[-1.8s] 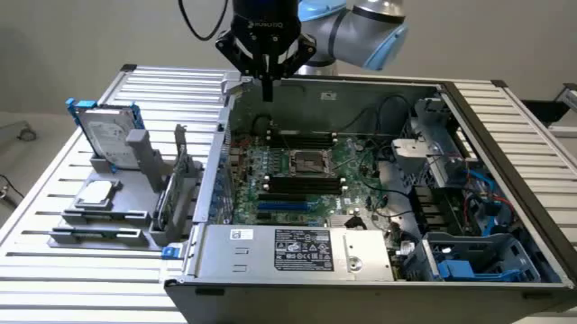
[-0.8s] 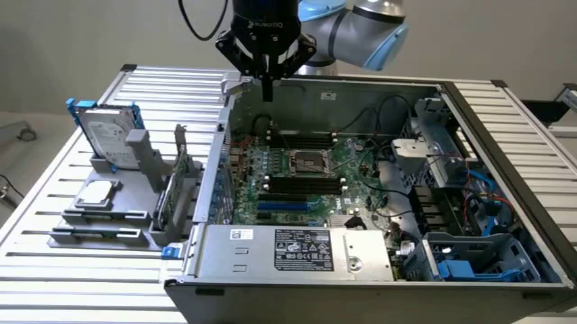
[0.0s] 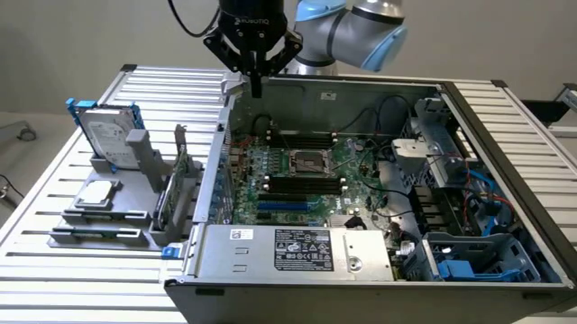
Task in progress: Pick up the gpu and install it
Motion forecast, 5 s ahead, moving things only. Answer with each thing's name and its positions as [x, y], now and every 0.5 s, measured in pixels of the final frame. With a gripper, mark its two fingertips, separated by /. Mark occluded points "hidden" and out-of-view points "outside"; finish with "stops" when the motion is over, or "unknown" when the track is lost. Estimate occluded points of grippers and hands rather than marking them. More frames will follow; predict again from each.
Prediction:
gripper: [257, 94]/[257, 94] [243, 92]/[243, 92] [229, 91]/[228, 91] [213, 90]/[213, 90] [198, 91]/[197, 91] [181, 91]/[181, 91] [165, 92]/[165, 91] [160, 93]/[159, 93] [158, 96]/[157, 96] [157, 100]/[157, 100] [161, 101]/[161, 101]

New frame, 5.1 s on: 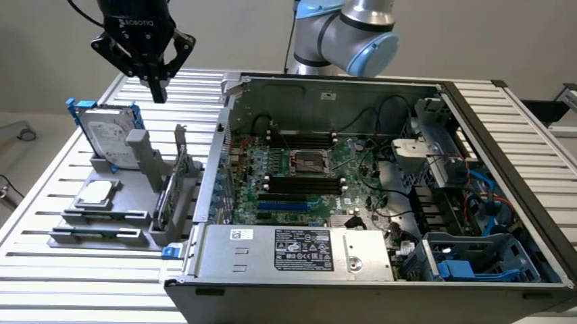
gripper: [161, 101]/[161, 101] [161, 101]/[160, 101] [161, 101]/[160, 101] [164, 101]/[157, 101] [172, 101]/[149, 101] [171, 107]/[149, 107] [170, 116]/[148, 116] [168, 125]/[145, 125] [166, 134]/[144, 134] [165, 143]/[143, 143] [165, 151]/[142, 151]

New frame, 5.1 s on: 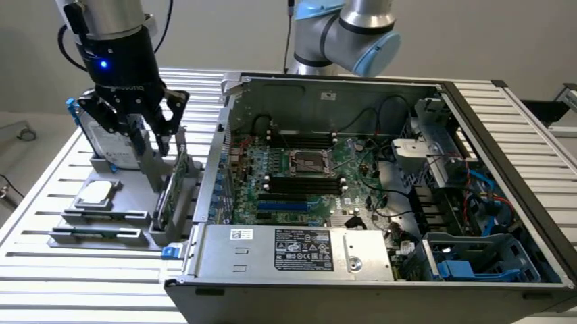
gripper: [165, 153]/[143, 152] [165, 159]/[144, 159] [167, 164]/[145, 164] [169, 169]/[148, 169] [172, 174]/[151, 173] [174, 177]/[153, 176] [175, 181]/[155, 180] [177, 184]/[157, 183] [179, 185]/[159, 184] stops

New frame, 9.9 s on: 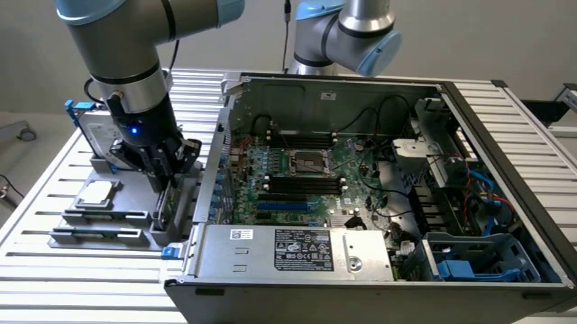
graphics card: [171, 185] [171, 185] [171, 185] [171, 185] [170, 184] [169, 182] [166, 176] [164, 168] [161, 160] [158, 152] [160, 143]
gripper: [175, 184]/[165, 184] [175, 184]/[165, 184] [175, 184]/[165, 184] [175, 184]/[165, 184] [175, 183]/[165, 183] [174, 180]/[164, 180] [171, 172]/[161, 172] [168, 163]/[157, 163] [164, 153]/[153, 153] [162, 142]/[150, 142] [163, 131]/[151, 131]

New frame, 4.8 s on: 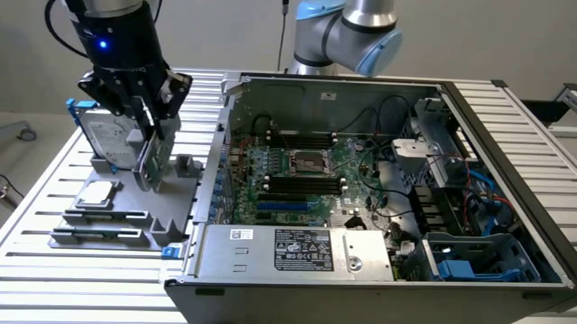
graphics card: [157, 148] [165, 137] [173, 126] [181, 115] [193, 108] [210, 109] [227, 110] [245, 110] [262, 111] [280, 113] [298, 115]
gripper: [162, 136]/[150, 135] [166, 124]/[154, 123] [175, 111]/[162, 110] [185, 97]/[172, 96] [199, 83]/[186, 82] [217, 81]/[204, 80] [235, 82]/[222, 81] [254, 85]/[241, 85] [272, 90]/[259, 90] [290, 95]/[277, 94] [306, 98]/[294, 97]

